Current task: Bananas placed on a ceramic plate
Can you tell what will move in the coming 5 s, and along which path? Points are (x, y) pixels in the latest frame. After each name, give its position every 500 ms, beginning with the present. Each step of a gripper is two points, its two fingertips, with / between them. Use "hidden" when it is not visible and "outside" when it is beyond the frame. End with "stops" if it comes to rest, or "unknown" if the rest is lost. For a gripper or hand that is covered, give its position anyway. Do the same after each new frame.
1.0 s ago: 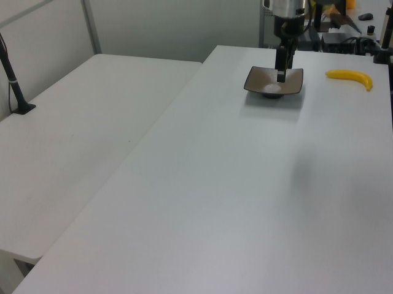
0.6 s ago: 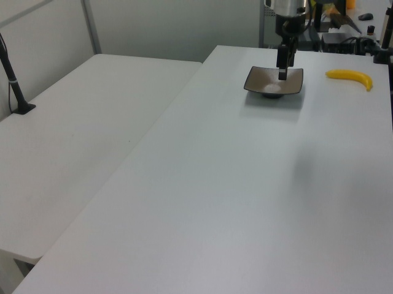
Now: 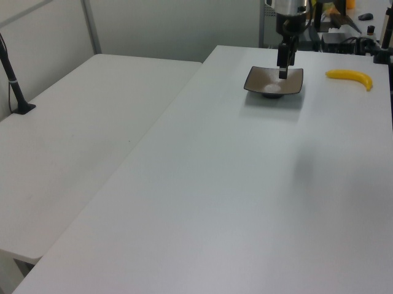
yellow banana: (352, 77) (352, 77) (352, 77) (352, 77) (352, 77) (352, 77) (352, 77) (352, 77) (352, 77) (349, 75) (333, 68)
gripper: (290, 66)/(283, 78) (295, 56)/(289, 69) (309, 48)/(305, 60) (323, 41)/(319, 54) (334, 45)/(331, 58) (347, 47)/(346, 61) (357, 54)/(356, 67) (358, 65)/(357, 78) (357, 75)/(357, 80) (354, 74)/(354, 79) (338, 68)/(337, 72)

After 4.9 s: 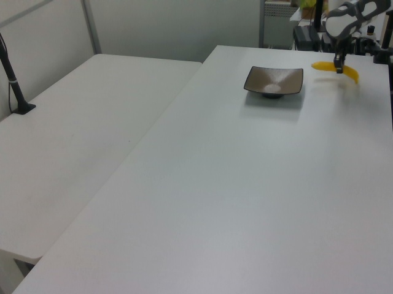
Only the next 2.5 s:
yellow banana: (337, 69) (313, 62) (297, 61) (283, 68) (274, 80) (274, 80)
gripper: (342, 69)/(341, 73) (318, 64)/(315, 67) (304, 65)/(299, 68) (295, 66)/(284, 69) (296, 61)/(280, 66) (307, 49)/(294, 56)

